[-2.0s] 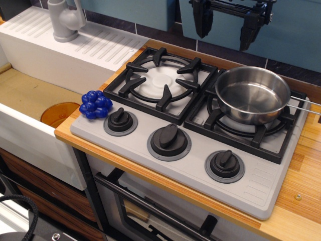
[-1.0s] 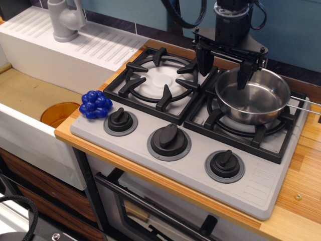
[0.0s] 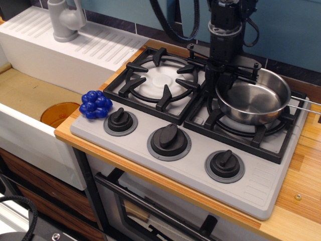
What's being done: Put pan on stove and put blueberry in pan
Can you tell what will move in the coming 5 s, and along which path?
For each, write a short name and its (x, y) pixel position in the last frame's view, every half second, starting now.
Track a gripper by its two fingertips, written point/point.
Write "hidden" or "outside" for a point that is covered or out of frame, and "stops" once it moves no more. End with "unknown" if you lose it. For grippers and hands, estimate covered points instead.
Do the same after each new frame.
small steel pan with wire handle: (254, 96) (252, 92) (252, 61) (212, 23) (178, 8) (168, 25) (157, 44) (149, 58) (153, 59) stops
black robot gripper: (211, 94)/(221, 98) (208, 86)/(218, 90) (207, 50)/(219, 51) (169, 9)/(179, 10) outside (133, 12)/(141, 15) (126, 30)/(135, 34) (135, 27)/(158, 34) (131, 12)/(161, 23) (124, 2)/(154, 14) (123, 1)/(152, 12)

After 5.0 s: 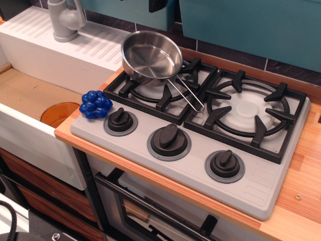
blue toy blueberry cluster: (95, 105) (95, 105) (95, 105) (95, 105) (95, 105) (93, 102) (91, 97) (74, 48) (93, 5) (126, 14) (152, 27)
black robot gripper: (123, 1)/(152, 12) (80, 20)/(110, 34) (68, 60)/(96, 78) (74, 80)/(101, 98) (78, 97)/(104, 115) (79, 99)/(104, 116) (79, 98)/(103, 113) (60, 50)/(88, 66) (79, 7)/(110, 21) (112, 16)/(141, 30) (138, 30)/(164, 43)

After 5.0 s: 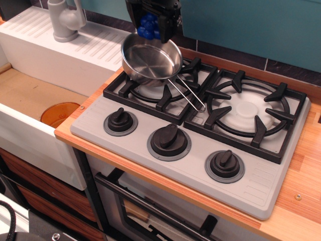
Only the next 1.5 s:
blue toy blueberry cluster: (152, 27) (152, 45) (162, 64) (162, 64)
black robot gripper: (138, 30)/(164, 43) (136, 36)/(163, 51) (131, 37)/(159, 53) (124, 26)/(152, 42)

